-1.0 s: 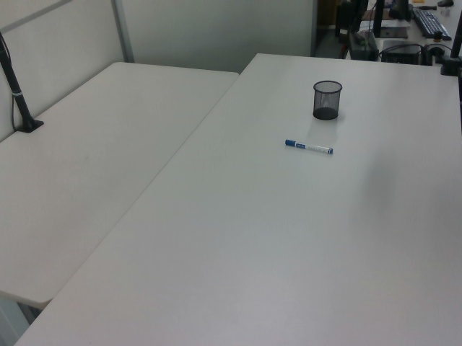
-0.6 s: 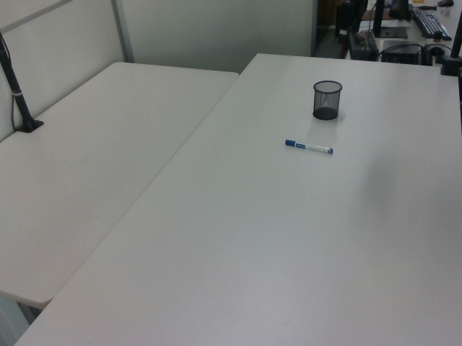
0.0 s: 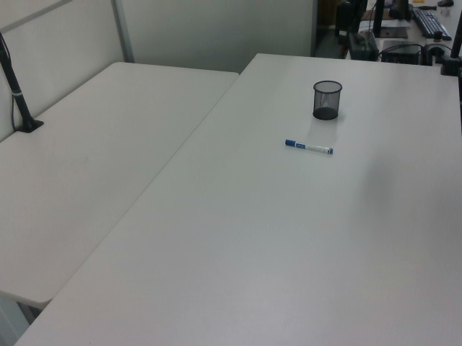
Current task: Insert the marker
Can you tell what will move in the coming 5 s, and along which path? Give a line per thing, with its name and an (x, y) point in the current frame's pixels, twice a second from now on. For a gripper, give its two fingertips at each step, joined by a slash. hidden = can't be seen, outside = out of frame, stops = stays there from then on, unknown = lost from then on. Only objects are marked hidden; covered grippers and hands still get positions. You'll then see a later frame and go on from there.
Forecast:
blue and white marker: (309, 147) (309, 147) (309, 147) (309, 147) (309, 147) (309, 147) (308, 148) (307, 120) (315, 67) (321, 62) (320, 69)
gripper: (354, 31)/(343, 43) (354, 31)/(343, 43) (335, 48)/(332, 63) (317, 87)/(313, 103) (302, 124)/(294, 137) (296, 134)/(290, 143) (295, 142)/(291, 148) (289, 129)/(287, 131) (304, 55)/(301, 57) (311, 52)/(309, 54) (307, 59)/(306, 61)

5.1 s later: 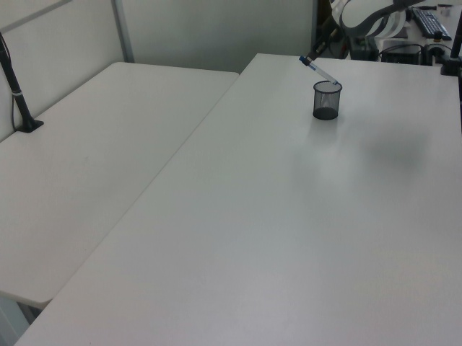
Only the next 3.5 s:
blue and white marker: (319, 71) (321, 82) (324, 94) stops
gripper: (307, 62)/(305, 64) (309, 72)/(307, 75) (313, 73)/(308, 80) (318, 49)/(308, 62) (343, 27)/(337, 34) (370, 15)/(368, 17) (370, 20)/(356, 25) (356, 32)/(343, 45)

